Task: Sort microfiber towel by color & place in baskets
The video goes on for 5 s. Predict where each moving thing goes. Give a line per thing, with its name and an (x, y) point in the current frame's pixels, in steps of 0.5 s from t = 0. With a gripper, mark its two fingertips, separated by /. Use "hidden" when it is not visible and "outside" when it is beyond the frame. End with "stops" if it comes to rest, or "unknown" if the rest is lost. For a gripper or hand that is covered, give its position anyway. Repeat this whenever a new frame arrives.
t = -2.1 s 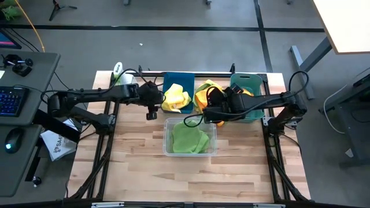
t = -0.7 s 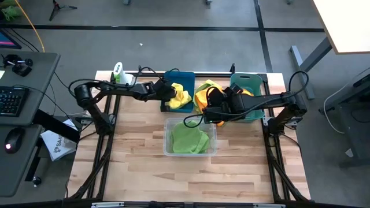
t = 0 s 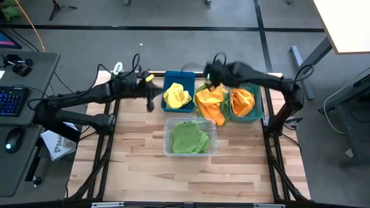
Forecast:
orange microfiber towel: (210, 106) (210, 106) (210, 106) (210, 106) (214, 95) (220, 88) (230, 93) (240, 97) (244, 100) stops
robot's left gripper: (166, 90)/(166, 90) (163, 117)/(163, 117) (163, 127)/(163, 127) (162, 113)/(162, 113) (161, 108)/(161, 108) (159, 106)/(159, 106) (162, 108)/(162, 108) stops
robot's right gripper: (215, 78)/(223, 73) (210, 84)/(217, 80) (212, 96)/(217, 91) (212, 97)/(217, 93) (210, 84)/(210, 84) (240, 47)/(240, 47) (255, 57)/(255, 57) (252, 76)/(252, 76) (245, 102)/(245, 102) (246, 97)/(250, 94) (219, 88)/(226, 80)

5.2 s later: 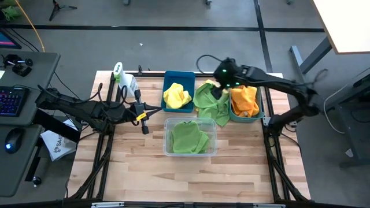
green microfiber towel: (212, 104) (212, 104) (213, 103) (210, 93) (201, 97) (192, 125) (190, 129) (189, 133) (189, 134) (190, 137) (190, 137)
robot's left gripper: (162, 108)/(162, 108) (162, 109)/(162, 109) (161, 108)/(161, 108) (160, 106)/(160, 106) (159, 109)/(159, 109) (160, 110)/(160, 110) (162, 114)/(162, 114) (160, 113)/(160, 113) (160, 113)/(160, 113) (159, 119)/(159, 119) (157, 127)/(157, 127)
robot's right gripper: (210, 89)/(216, 81) (205, 85)/(211, 78) (208, 88)/(210, 85) (207, 69)/(208, 69) (206, 74)/(206, 74) (195, 99)/(195, 99) (189, 98)/(189, 98) (192, 117)/(192, 117) (197, 114)/(197, 114) (185, 132)/(185, 132) (182, 133)/(182, 133)

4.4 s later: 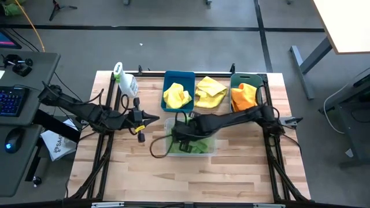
robot's left gripper: (159, 118)/(159, 118) (158, 125)/(158, 125) (155, 126)/(155, 126) (154, 126)/(154, 126) (154, 126)/(154, 126) (154, 126)/(154, 126) (154, 126)/(154, 126) (154, 126)/(154, 126) (154, 126)/(154, 126) (154, 124)/(154, 124) (152, 115)/(152, 115)
robot's right gripper: (185, 132)/(185, 132) (182, 130)/(182, 130) (186, 140)/(186, 140) (181, 142)/(181, 142) (181, 142)/(181, 141) (180, 148)/(185, 141) (184, 150)/(188, 140) (203, 112)/(208, 101) (215, 88)/(224, 82) (211, 86)/(218, 80) (207, 90)/(213, 84)

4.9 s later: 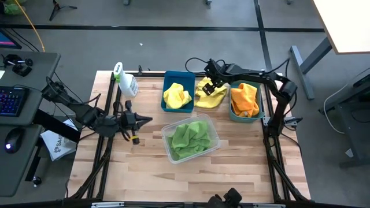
yellow microfiber towel: (210, 93) (210, 94) (206, 82) (183, 73) (178, 77) (180, 84) (180, 88) stops
robot's left gripper: (153, 119)/(153, 119) (153, 108)/(153, 108) (153, 103)/(153, 104) (149, 100)/(149, 100) (149, 106)/(149, 106) (149, 106)/(149, 106) (149, 106)/(149, 106) (158, 113)/(158, 113) (157, 117)/(157, 117) (151, 118)/(151, 118) (147, 116)/(147, 116)
robot's right gripper: (208, 88)/(215, 83) (207, 94)/(213, 88) (209, 82)/(209, 82) (184, 61)/(184, 61) (182, 76)/(182, 76) (179, 77)/(182, 73) (181, 78)/(186, 69) (201, 85)/(202, 83) (210, 103)/(210, 103) (224, 121)/(224, 121) (218, 129)/(218, 129)

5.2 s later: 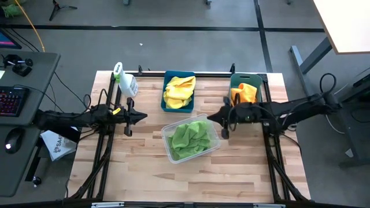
robot's right gripper: (207, 119)/(207, 119) (219, 123)/(219, 123) (223, 127)/(223, 127) (224, 128)/(224, 128) (224, 129)/(224, 129) (228, 125)/(228, 125) (239, 117)/(239, 117) stops

